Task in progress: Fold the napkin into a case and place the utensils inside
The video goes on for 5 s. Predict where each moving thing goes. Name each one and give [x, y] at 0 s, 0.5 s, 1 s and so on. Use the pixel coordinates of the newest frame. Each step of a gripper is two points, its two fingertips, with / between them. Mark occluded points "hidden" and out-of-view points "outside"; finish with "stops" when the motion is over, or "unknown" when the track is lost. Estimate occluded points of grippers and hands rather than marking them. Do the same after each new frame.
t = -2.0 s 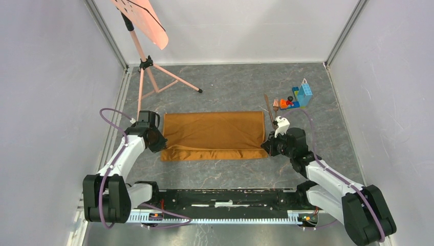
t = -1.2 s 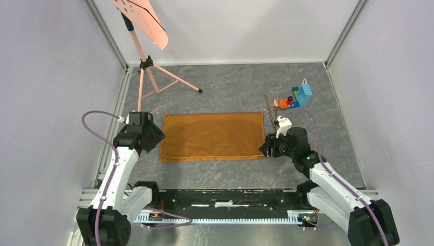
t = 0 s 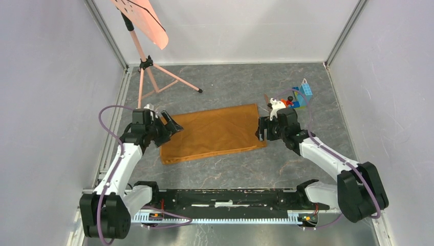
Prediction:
robot's left gripper: [170, 138]/[182, 129] [160, 154]/[165, 148] [157, 157]/[163, 151] [158, 157]/[162, 151] [161, 160]/[164, 155] [162, 160]/[163, 158] [160, 159]/[162, 157] [162, 157]/[162, 157] [165, 158]/[165, 158] [167, 158]/[167, 158] [170, 158]/[170, 158]
robot's right gripper: [256, 134]/[270, 131] [261, 143]/[272, 142] [260, 144]/[270, 142] [259, 144]/[269, 142] [258, 144]/[268, 142] [258, 145]/[268, 143] [258, 145]/[268, 143] [258, 145]/[267, 143] [258, 144]/[267, 143] [260, 144]/[264, 144] [263, 144]/[264, 144]

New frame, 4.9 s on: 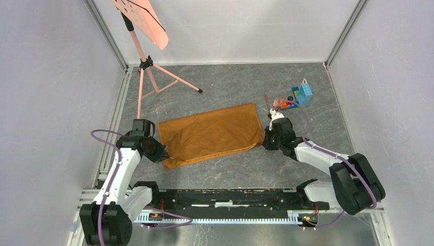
robot's left gripper: [169, 156]/[169, 156] [169, 169]/[169, 169] [168, 169]/[168, 168] [167, 169]/[168, 168] [167, 169]/[168, 167] [159, 164]/[167, 153] [165, 139]/[175, 127] [166, 129]/[175, 118] [159, 131]/[170, 120] [155, 127]/[168, 116] [170, 161]/[183, 149]
robot's right gripper: [263, 144]/[264, 144] [263, 144]/[263, 144] [266, 141]/[266, 141] [259, 142]/[267, 141] [267, 142]/[270, 142] [260, 138]/[269, 135] [265, 143]/[272, 141] [244, 113]/[249, 112] [250, 113]/[254, 112] [238, 114]/[248, 111] [246, 138]/[253, 136]

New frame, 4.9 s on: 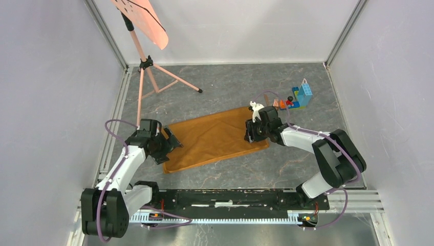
orange cloth napkin: [213, 140] [213, 142] [214, 143] [214, 143] [214, 142] [223, 141] [230, 141] [226, 142] [214, 147] [211, 147] [211, 148]
robot's left gripper: [170, 158]/[182, 146] [165, 171]/[178, 158] [166, 158]/[181, 145] [176, 149]/[190, 139] [179, 148]/[191, 139] [179, 148]/[192, 139] [180, 149]/[193, 140] [177, 147]/[191, 139] [174, 144]/[187, 136] stops
robot's right gripper: [245, 138]/[252, 136] [251, 140]/[258, 138] [255, 131]/[265, 126] [254, 131]/[263, 128] [254, 130]/[260, 128] [263, 127]/[263, 127] [275, 123]/[275, 123] [249, 127]/[249, 127] [217, 142]/[217, 142] [203, 147]/[203, 147] [201, 150]/[210, 141]

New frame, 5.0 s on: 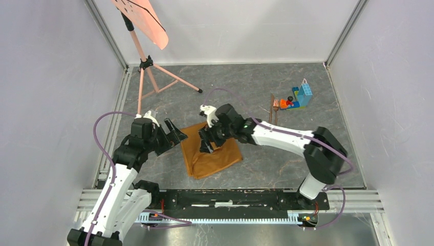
orange cloth napkin: [211, 148] [211, 147] [211, 147] [211, 147] [211, 147] [212, 145] [222, 141] [222, 141] [226, 143] [230, 145] [230, 145]
robot's left gripper: [173, 145]/[186, 136] [173, 145]/[187, 137] [173, 145]/[187, 136] [172, 144]/[186, 136] [172, 145]/[186, 137] [184, 140]/[197, 132] [185, 137]/[199, 129] [190, 141]/[203, 136] [195, 159]/[208, 154] [199, 158]/[205, 156] [204, 161]/[208, 160]
robot's right gripper: [201, 149]/[210, 140] [220, 146]/[226, 142] [218, 147]/[221, 145] [194, 139]/[196, 138] [197, 134]/[203, 130] [231, 158]/[232, 157] [242, 129]/[249, 125] [243, 148]/[252, 143] [251, 146]/[260, 142] [253, 151]/[262, 147] [253, 152]/[262, 149]

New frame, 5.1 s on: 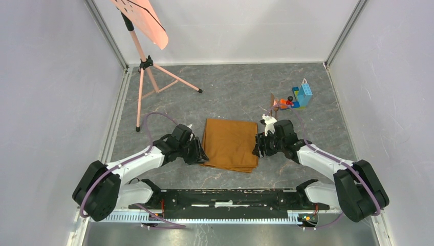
robot's left gripper: [204, 161]/[208, 160] [203, 163]/[209, 161] [203, 163]/[207, 162] [204, 163]/[205, 163] [204, 162]/[204, 162] [203, 162]/[203, 162] [202, 160]/[202, 160] [199, 161]/[199, 161] [197, 161]/[197, 161] [195, 159]/[195, 159] [191, 159]/[191, 159]
robot's right gripper: [253, 152]/[262, 149] [253, 153]/[262, 149] [251, 159]/[258, 159] [252, 163]/[257, 166] [252, 167]/[255, 169] [254, 169]/[254, 169] [255, 170]/[255, 170] [253, 172]/[253, 172] [250, 173]/[250, 173] [248, 173]/[248, 173] [246, 173]/[247, 173]

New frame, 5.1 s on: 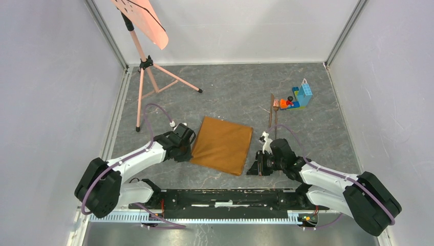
orange cloth napkin: [222, 145] [221, 145] [221, 145] [222, 145] [227, 147] [229, 147] stops
robot's left gripper: [189, 159]/[189, 159] [189, 153]/[189, 153] [181, 152]/[194, 150] [188, 155]/[203, 154] [202, 162]/[215, 162] [194, 165]/[205, 164] [199, 168]/[204, 168] [202, 168]/[202, 168] [203, 167]/[203, 167] [203, 167]/[203, 167] [198, 168]/[206, 166]
robot's right gripper: [247, 173]/[248, 173] [245, 168]/[247, 168] [235, 155]/[237, 155] [228, 150]/[229, 149] [226, 148]/[228, 147] [214, 149]/[217, 146] [213, 149]/[216, 146] [209, 148]/[212, 145] [202, 151]/[206, 148] [197, 138]/[200, 136] [202, 128]/[207, 125]

